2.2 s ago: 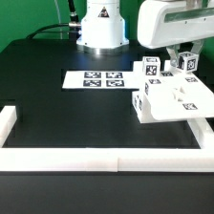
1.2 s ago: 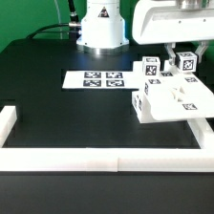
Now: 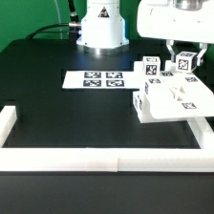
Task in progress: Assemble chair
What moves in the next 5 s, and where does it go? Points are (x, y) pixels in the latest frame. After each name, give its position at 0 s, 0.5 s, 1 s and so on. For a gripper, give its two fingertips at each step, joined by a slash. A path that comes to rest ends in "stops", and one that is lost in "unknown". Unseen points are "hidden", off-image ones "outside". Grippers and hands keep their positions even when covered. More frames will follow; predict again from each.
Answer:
white chair assembly: (172, 94) (173, 93) (174, 92) (177, 92) (178, 91) (178, 91) (178, 91) (178, 91) (179, 94) (179, 99) (179, 99)
white cube nut with tags: (186, 62) (187, 61) (189, 61) (192, 61) (195, 62) (196, 62) (196, 62) (196, 62) (198, 65) (202, 68) (203, 68)
gripper: (180, 63)/(194, 65) (183, 63)/(195, 65) (187, 62)/(196, 65) (191, 61)/(197, 65) (194, 60)/(199, 67) (187, 56)/(206, 65) (182, 57)/(210, 64) (177, 58)/(211, 61) (176, 60)/(210, 59) (188, 60)/(198, 59) (193, 59)/(193, 59)

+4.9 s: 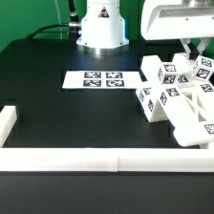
white chair assembly: (179, 99) (179, 99) (178, 96) (177, 93) (178, 95) (178, 98) (177, 97) (176, 96) (176, 96) (174, 95) (172, 93)
white cube nut with tags: (203, 68) (203, 68) (200, 65) (196, 63) (198, 65) (202, 68) (201, 67) (200, 66) (200, 66) (198, 64) (194, 62)
gripper: (193, 59)/(193, 59) (189, 60)/(189, 60) (185, 64)/(185, 64) (185, 65)/(185, 65) (181, 65)/(190, 65) (167, 68)/(196, 67) (163, 67)/(195, 66) (158, 57)/(190, 55) (153, 54)/(185, 53) (147, 55)/(179, 53) (141, 58)/(172, 57)

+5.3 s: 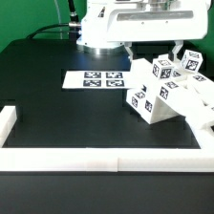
white cube nut with tags: (192, 61) (188, 60) (184, 60) (184, 60) (184, 60) (184, 60) (183, 60) (180, 59) (181, 59) (184, 59) (187, 60)
gripper: (137, 62)/(168, 61) (133, 66)/(164, 65) (137, 56)/(168, 55) (148, 40)/(181, 38) (173, 51)/(208, 50) (171, 56)/(206, 54) (166, 60)/(200, 59) (172, 62)/(188, 62) (173, 62)/(188, 62) (174, 61)/(189, 63) (176, 61)/(189, 63)

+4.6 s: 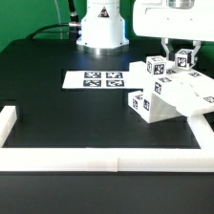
white chair assembly: (170, 90) (170, 89) (170, 89) (170, 89) (170, 89) (169, 89) (169, 89) (171, 88) (172, 88) (174, 88) (175, 88)
white cube nut with tags: (184, 59) (187, 60) (187, 60) (187, 60) (187, 60) (186, 60) (186, 60) (187, 60) (188, 60) (189, 60) (190, 60)
gripper: (175, 61)/(189, 63) (174, 60)/(192, 63) (170, 60)/(203, 62) (171, 61)/(205, 61) (172, 63)/(202, 60) (178, 63)/(195, 60) (180, 62)/(194, 61) (179, 61)/(195, 61) (180, 61)/(194, 62) (180, 61)/(193, 63) (182, 60)/(193, 63)

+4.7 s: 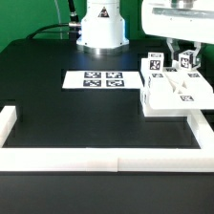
gripper: (180, 61)/(192, 63) (183, 60)/(193, 63) (177, 58)/(202, 64) (176, 59)/(208, 62) (175, 61)/(209, 60) (177, 62)/(205, 59) (184, 61)/(198, 60) (181, 61)/(196, 61) (181, 60)/(195, 62) (183, 60)/(195, 62) (185, 59)/(194, 63)

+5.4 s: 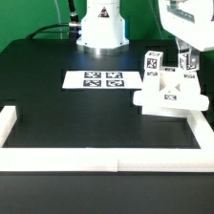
white chair assembly: (171, 88) (171, 88) (171, 88) (171, 88) (171, 89) (168, 101) (166, 103) (164, 103) (162, 103) stops
white cube nut with tags: (188, 62) (190, 62) (190, 62) (190, 62) (191, 63) (187, 75) (185, 77) (183, 77) (180, 77) stops
gripper: (186, 59)/(191, 64) (187, 59)/(192, 64) (181, 56)/(199, 65) (175, 57)/(204, 63) (171, 60)/(205, 61) (175, 62)/(197, 60) (177, 61)/(191, 60) (174, 63)/(188, 62) (160, 70)/(191, 69) (163, 52)/(196, 49) (155, 45)/(189, 42)

